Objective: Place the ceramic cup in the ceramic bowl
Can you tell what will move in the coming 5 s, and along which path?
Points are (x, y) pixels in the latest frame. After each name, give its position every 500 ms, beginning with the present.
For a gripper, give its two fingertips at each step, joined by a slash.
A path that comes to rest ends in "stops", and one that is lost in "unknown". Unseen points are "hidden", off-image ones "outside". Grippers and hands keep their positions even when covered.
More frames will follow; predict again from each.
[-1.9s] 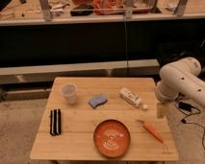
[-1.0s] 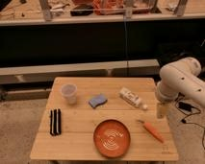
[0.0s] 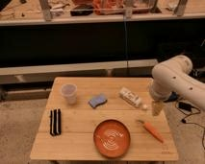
robot's right gripper: (153, 115)/(147, 92) (144, 111)/(136, 89) (131, 105)/(122, 84) (123, 101)/(113, 81) (116, 99)/(106, 79) (108, 97)/(98, 77) (102, 95)/(91, 76) (96, 95)/(85, 75) (93, 94)/(81, 75) (89, 95)/(77, 76) (88, 96)/(75, 78)

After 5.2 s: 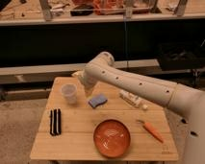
robot's right gripper: (87, 96)/(74, 78) (85, 97)/(72, 80) (84, 98)/(70, 82) (83, 100)/(68, 84) (82, 100)/(67, 86) (81, 101)/(65, 88) (81, 101)/(65, 89) (81, 100)/(65, 89) (81, 100)/(66, 90) (81, 100)/(66, 91) (77, 99)/(69, 94)

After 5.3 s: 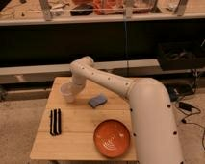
white ceramic cup: (68, 93) (70, 94) (73, 96) (75, 99) (75, 100) (78, 102) (83, 105) (89, 108) (96, 111) (103, 114) (110, 118)
robot's right gripper: (74, 97)/(72, 96) (75, 98)/(74, 97) (78, 101)/(77, 100) (80, 103)/(79, 103) (81, 105)/(80, 105) (84, 108)/(83, 107) (89, 111)/(88, 110) (94, 114)/(93, 113) (101, 117)/(100, 116) (109, 122)/(108, 121) (115, 125)/(114, 124)

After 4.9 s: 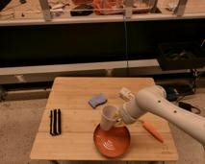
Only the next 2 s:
white ceramic cup: (109, 117) (111, 119) (112, 121) (112, 123) (112, 123)
robot's right gripper: (113, 125)/(113, 123) (117, 126)/(116, 125) (117, 128)/(116, 127) (117, 130)/(116, 128) (118, 131)/(116, 128)

